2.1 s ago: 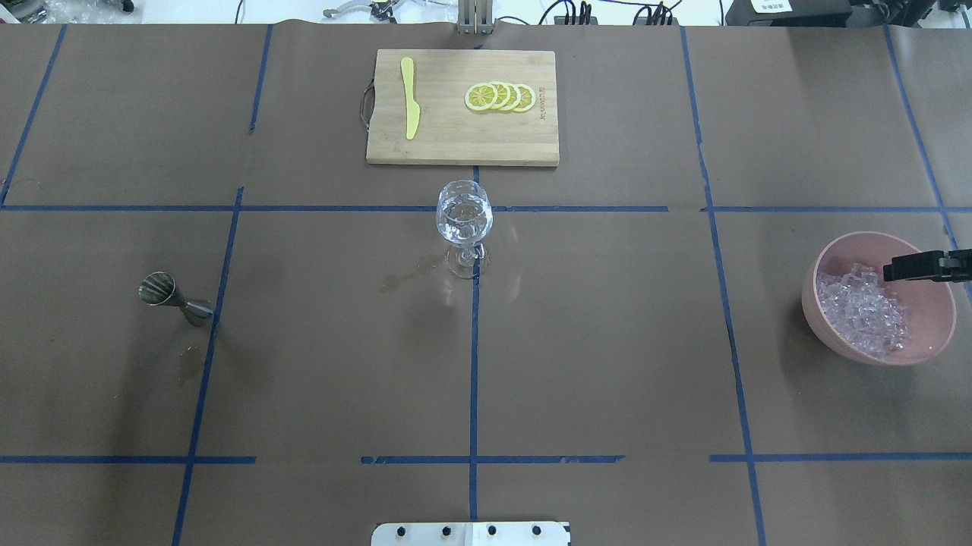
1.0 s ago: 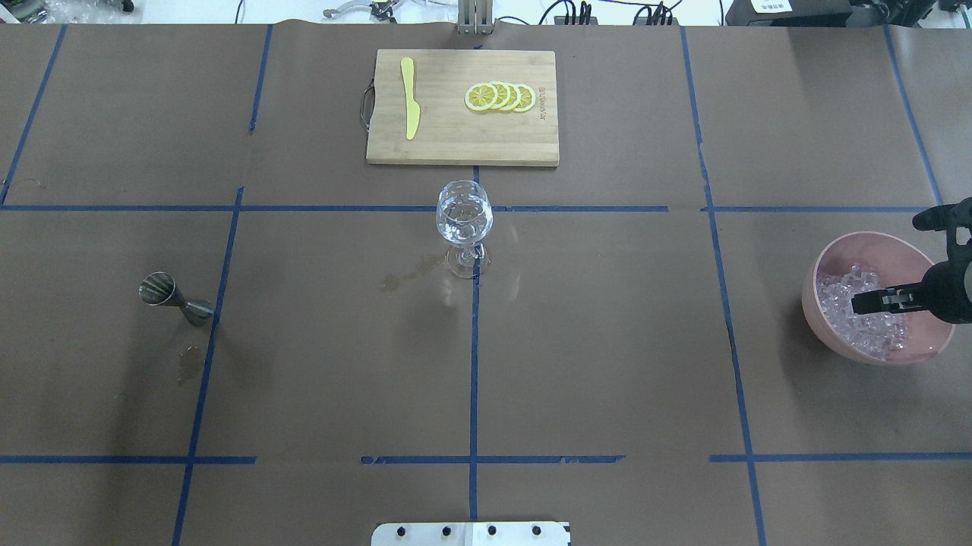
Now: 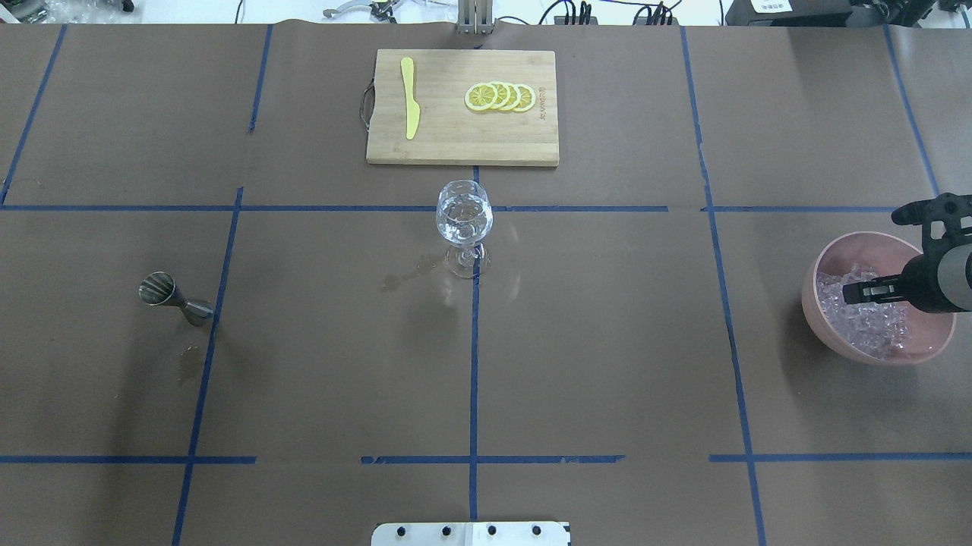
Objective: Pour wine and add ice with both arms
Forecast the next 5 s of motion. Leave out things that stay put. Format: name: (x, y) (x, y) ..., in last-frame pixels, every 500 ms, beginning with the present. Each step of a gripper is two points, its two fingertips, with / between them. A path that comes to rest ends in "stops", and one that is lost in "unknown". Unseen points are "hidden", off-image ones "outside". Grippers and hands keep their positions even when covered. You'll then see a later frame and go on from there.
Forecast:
clear ice cube: (857, 300) (857, 300) (857, 300) (857, 300) (857, 292) (849, 249) (763, 179) (663, 162) (553, 162) (474, 167) (462, 180)
robot's right gripper: (847, 295)/(883, 291) (851, 299)/(889, 294) (852, 302)/(883, 298) (852, 302)/(878, 299) (855, 295)/(868, 293) (846, 247)/(859, 246) (760, 173)/(774, 173) (633, 159)/(650, 160) (497, 165)/(513, 167) (452, 166)/(467, 168) (457, 176)/(472, 178)

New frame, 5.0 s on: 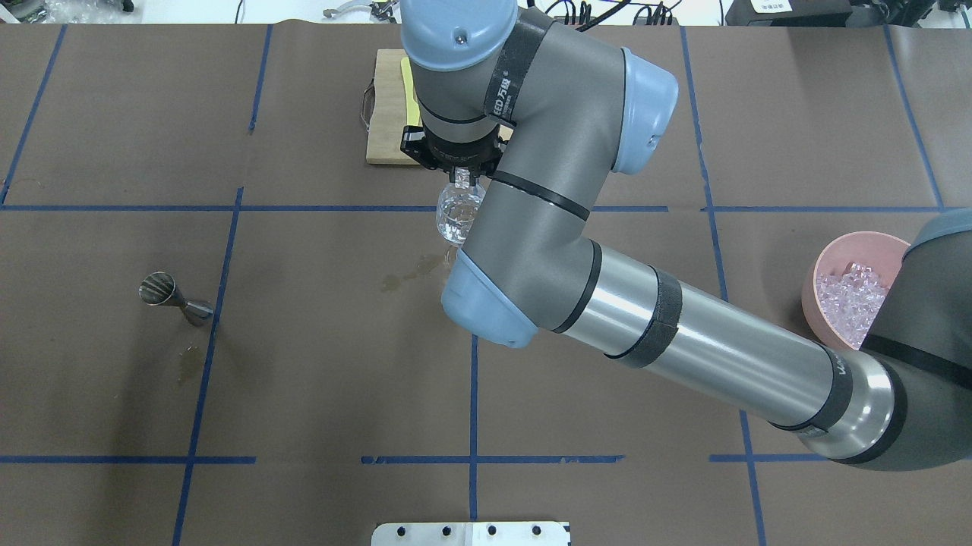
clear ice cube: (462, 179) (463, 202) (463, 217) stops
robot's right gripper: (457, 175)/(472, 178) (456, 186)/(471, 188) (440, 186)/(488, 192) (440, 171)/(509, 179) (586, 138)/(657, 136) (746, 136)/(815, 123) (870, 180)/(941, 164) outside outside outside outside

